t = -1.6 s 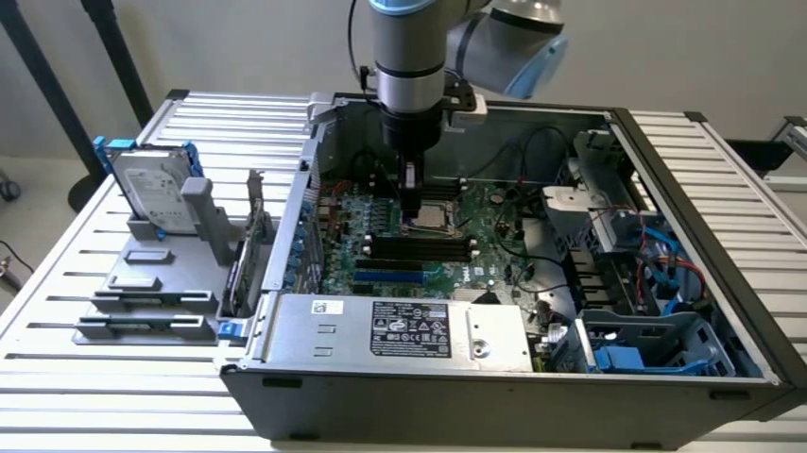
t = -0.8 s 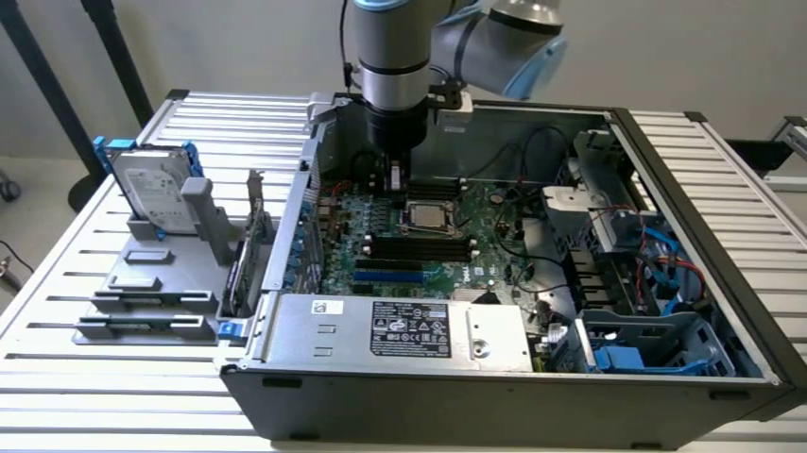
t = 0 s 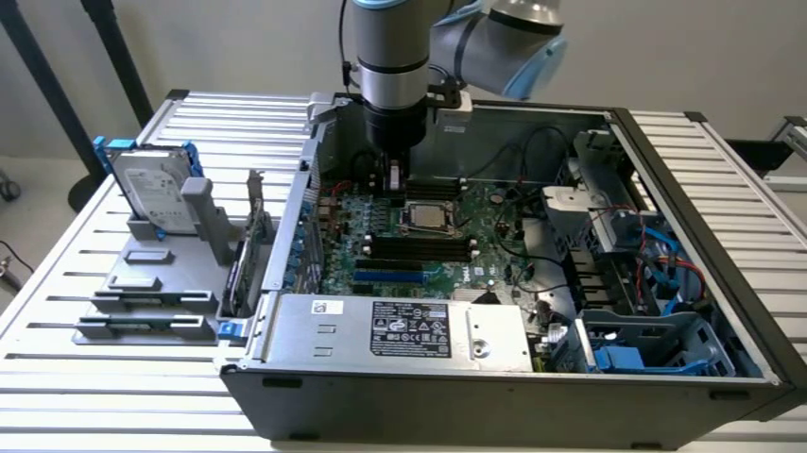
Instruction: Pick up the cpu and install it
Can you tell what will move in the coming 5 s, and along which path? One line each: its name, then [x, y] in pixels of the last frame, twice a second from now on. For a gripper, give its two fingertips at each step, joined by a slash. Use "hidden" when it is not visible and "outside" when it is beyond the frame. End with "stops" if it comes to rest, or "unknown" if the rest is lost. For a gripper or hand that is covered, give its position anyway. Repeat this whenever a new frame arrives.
gripper: [398, 205]/[398, 204] [398, 205]/[398, 204] [398, 205]/[398, 204] [403, 204]/[403, 204] [416, 200]/[416, 199] [432, 194]/[432, 194] [448, 188]/[448, 188] [464, 186]/[464, 185] [481, 184]/[481, 184] [496, 185]/[496, 185] [500, 188]/[500, 188]

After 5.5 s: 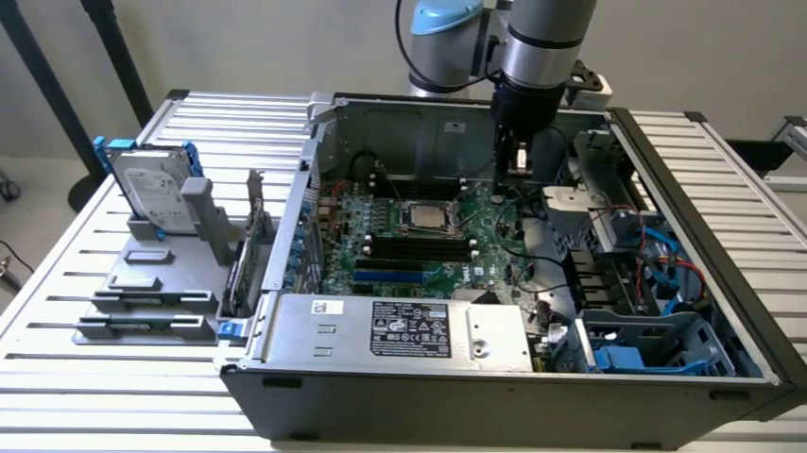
metal CPU socket locking lever: [468, 220] [468, 220] [468, 220] [468, 220] [464, 217] [460, 213] [455, 211] [450, 211] [446, 211] [442, 212] [438, 212]
gripper: [498, 193]/[498, 192] [497, 196]/[497, 196] [496, 196]/[496, 196] [492, 197]/[492, 196] [482, 196]/[482, 196] [476, 195]/[476, 195] [467, 195]/[467, 194] [457, 193]/[457, 193] [447, 192]/[447, 192] [437, 190]/[437, 190] [426, 191]/[426, 191]

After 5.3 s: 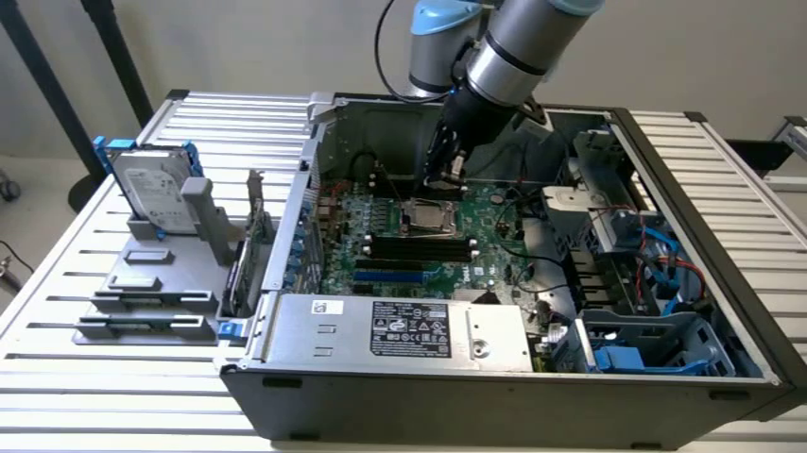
metal CPU socket locking lever: [435, 213] [433, 216] [430, 220] [427, 224] [427, 226] [427, 227] stops
gripper: [421, 193]/[421, 192] [415, 197]/[415, 197] [409, 202]/[409, 201] [407, 205]/[407, 205] [406, 206]/[406, 206] stops

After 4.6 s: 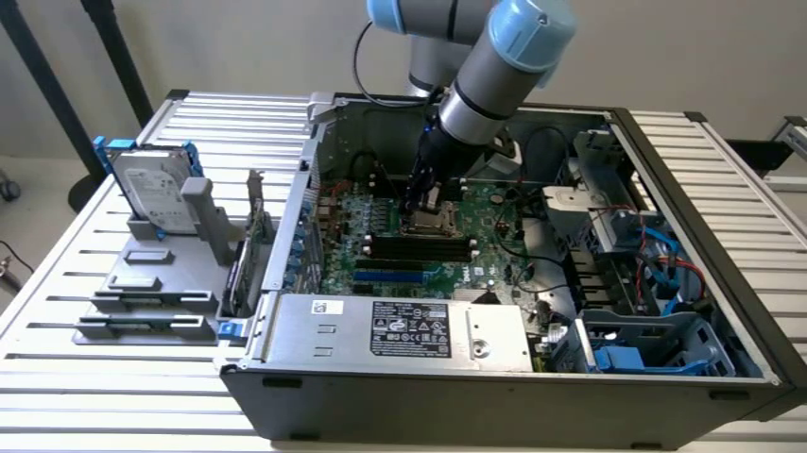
gripper: [405, 213]/[405, 212] [405, 211]/[405, 211] [402, 209]/[402, 209] [395, 210]/[395, 210] [388, 210]/[388, 209] [384, 206]/[385, 206] [384, 206]/[384, 206] [384, 206]/[384, 206] [384, 206]/[384, 206] [375, 205]/[375, 205] [371, 201]/[371, 200]

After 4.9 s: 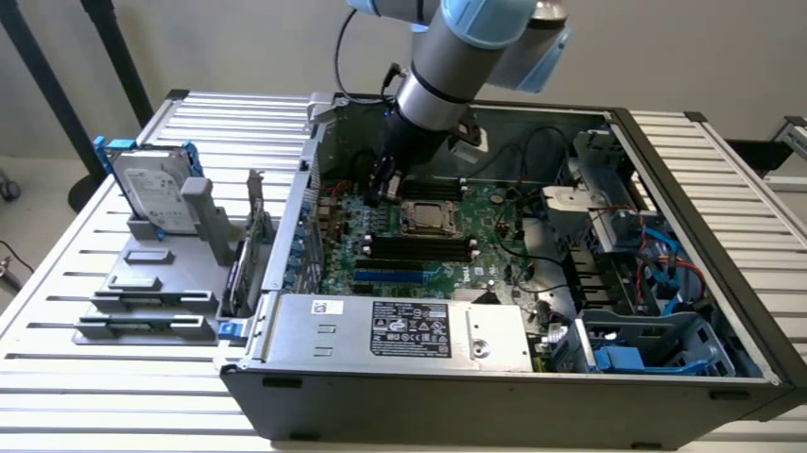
gripper: [371, 203]/[371, 202] [371, 193]/[371, 193] [371, 188]/[371, 188] [373, 186]/[373, 186] [375, 184]/[375, 184] [377, 182]/[377, 182] [379, 180]/[379, 180] [375, 178]/[375, 178] stops

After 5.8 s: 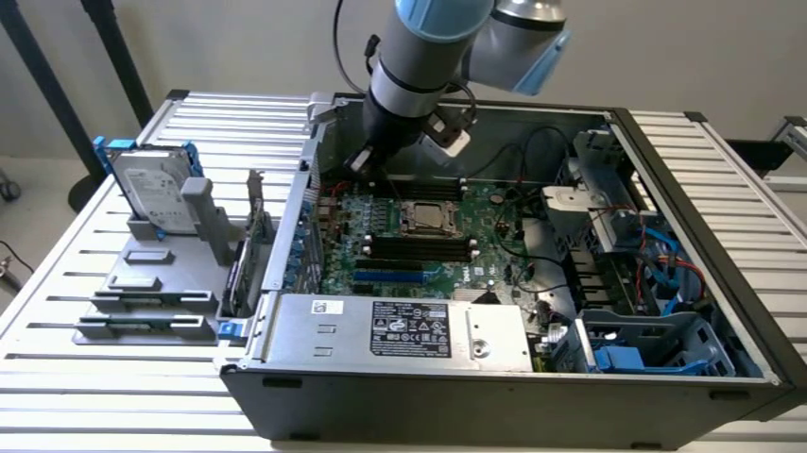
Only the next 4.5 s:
gripper: [371, 176]/[371, 176] [372, 175]/[372, 174] [374, 173]/[374, 173] [377, 172]/[377, 172] [381, 172]/[381, 172] [383, 170]/[383, 169] [384, 167]/[385, 167] [387, 167]/[387, 167] [390, 167]/[391, 167] [396, 168]/[396, 167]

